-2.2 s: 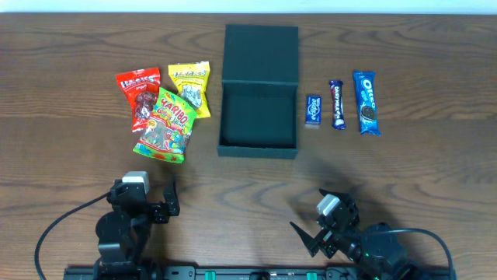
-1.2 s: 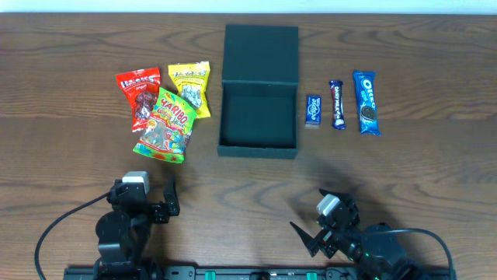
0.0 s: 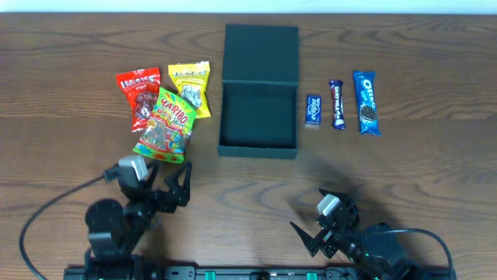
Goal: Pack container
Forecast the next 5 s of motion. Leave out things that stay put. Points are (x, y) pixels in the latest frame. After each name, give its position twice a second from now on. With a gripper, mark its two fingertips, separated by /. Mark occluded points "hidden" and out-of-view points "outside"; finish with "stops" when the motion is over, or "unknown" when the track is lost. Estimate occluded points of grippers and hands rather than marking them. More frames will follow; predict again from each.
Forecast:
green Haribo candy bag: (166, 127) (166, 127) (166, 127) (167, 126) (170, 125) (183, 121) (215, 114) (242, 114) (265, 118) (266, 125) (265, 128)
left gripper: (157, 162)/(189, 163) (164, 140)/(185, 153) (171, 118)/(180, 142) (174, 111)/(178, 138) (174, 116)/(176, 137) (184, 118)/(184, 136) (208, 116)/(206, 134) (233, 117)/(229, 135) (259, 121)/(254, 138) (268, 123)/(262, 140) (273, 119)/(269, 133)

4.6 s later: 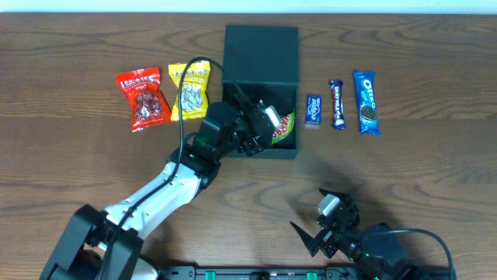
left gripper: (269, 123)/(262, 140) (274, 117)/(271, 131) (273, 118)/(268, 134) (274, 120)/(268, 138) (282, 123)/(273, 141) (284, 127)/(273, 144) (287, 124)/(276, 142) (288, 128)/(278, 145) (289, 131)/(279, 148) (289, 131)/(280, 147) (276, 113)/(266, 131)

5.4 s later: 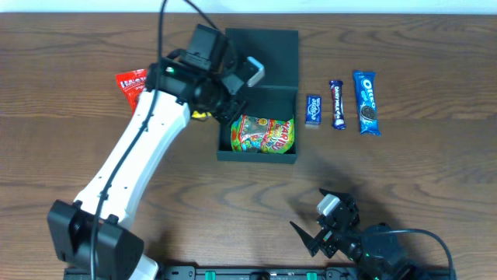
blue Oreo pack: (367, 103) (367, 103) (367, 103) (367, 103) (367, 103) (367, 103) (367, 103) (367, 103) (367, 103) (365, 103) (366, 86)
left gripper: (247, 97)/(235, 117) (232, 98)/(219, 122) (233, 95)/(221, 118) (236, 84)/(224, 107) (238, 73)/(225, 95) (236, 71)/(224, 95) (234, 68)/(222, 96) (234, 68)/(222, 96) (234, 70)/(222, 98) (224, 66)/(214, 95) (202, 58)/(194, 88)
right gripper: (290, 222)/(320, 189) (286, 217)/(314, 187) (291, 203)/(315, 180) (320, 176)/(333, 153) (353, 146)/(354, 119) (358, 132)/(359, 105) (363, 117)/(364, 91) (361, 122)/(363, 99) (360, 126)/(361, 103) (359, 127)/(360, 105) (360, 115)/(361, 93)

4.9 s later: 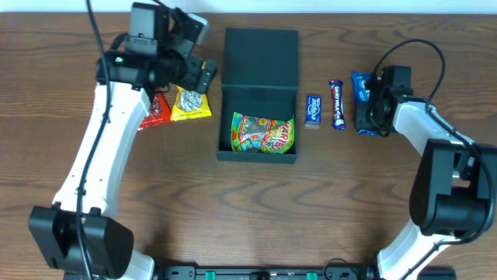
blue Oreo pack: (364, 103) (345, 66) (270, 83) (250, 105) (257, 109) stops
left gripper: (213, 62)/(203, 91) (175, 50)/(172, 80) (145, 40)/(144, 72) (137, 37)/(137, 70) (138, 37)/(138, 70) (141, 42)/(141, 74) (155, 58)/(156, 86) (156, 72)/(157, 98) (152, 82)/(154, 106) (147, 76)/(149, 100) (142, 63)/(144, 88)
right gripper: (358, 127)/(360, 106) (345, 99)/(347, 77) (291, 106)/(294, 85) (274, 120)/(277, 101) (271, 123)/(274, 103) (283, 84)/(280, 61) (312, 81)/(310, 53) (315, 87)/(315, 59) (315, 89)/(315, 60) stops

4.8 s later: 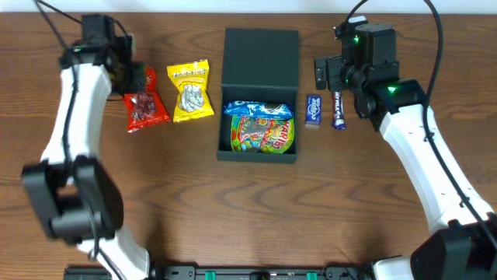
red Hacks candy bag: (142, 100) (142, 100) (142, 99) (142, 98) (140, 93) (141, 77) (235, 84) (253, 116) (250, 119) (247, 122) (245, 122)
left gripper: (141, 66)/(142, 89) (145, 58)/(148, 86) (156, 78)/(158, 102) (149, 81)/(153, 103) (145, 81)/(150, 100) (146, 68)/(150, 89) (240, 81)/(236, 102) (264, 107)/(262, 127) (261, 110)/(259, 130) (258, 113)/(256, 133) (257, 107)/(254, 128)
right gripper: (318, 89)/(317, 60) (322, 88)/(322, 58) (322, 89)/(322, 60) (322, 89)/(322, 60) (322, 89)/(322, 60) (337, 84)/(339, 54) (358, 76)/(364, 47) stops

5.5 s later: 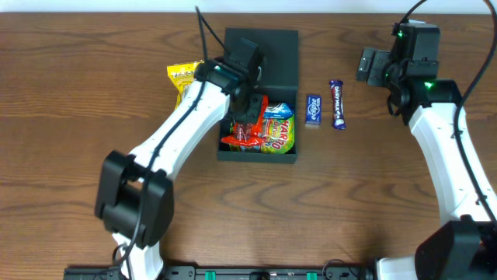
yellow Hacks candy bag: (190, 91) (190, 91) (190, 91) (190, 91) (190, 91) (190, 91) (190, 91) (195, 86) (223, 90) (250, 94) (273, 97)
left gripper: (258, 100)/(253, 121) (257, 108)/(253, 130) (255, 108)/(250, 131) (250, 101)/(244, 123) (228, 83)/(225, 106) (206, 65)/(206, 89) (201, 70)/(201, 93) (200, 69)/(200, 89) (229, 76)/(226, 97) (257, 82)/(252, 104) (280, 87)/(273, 110)
right gripper: (359, 79)/(365, 49) (359, 81)/(365, 51) (359, 81)/(365, 51) (359, 82)/(365, 51) (358, 83)/(365, 52) (358, 84)/(364, 53) (358, 86)/(364, 55) (358, 86)/(364, 55) (361, 85)/(368, 54) (365, 83)/(372, 53) (367, 82)/(375, 52)

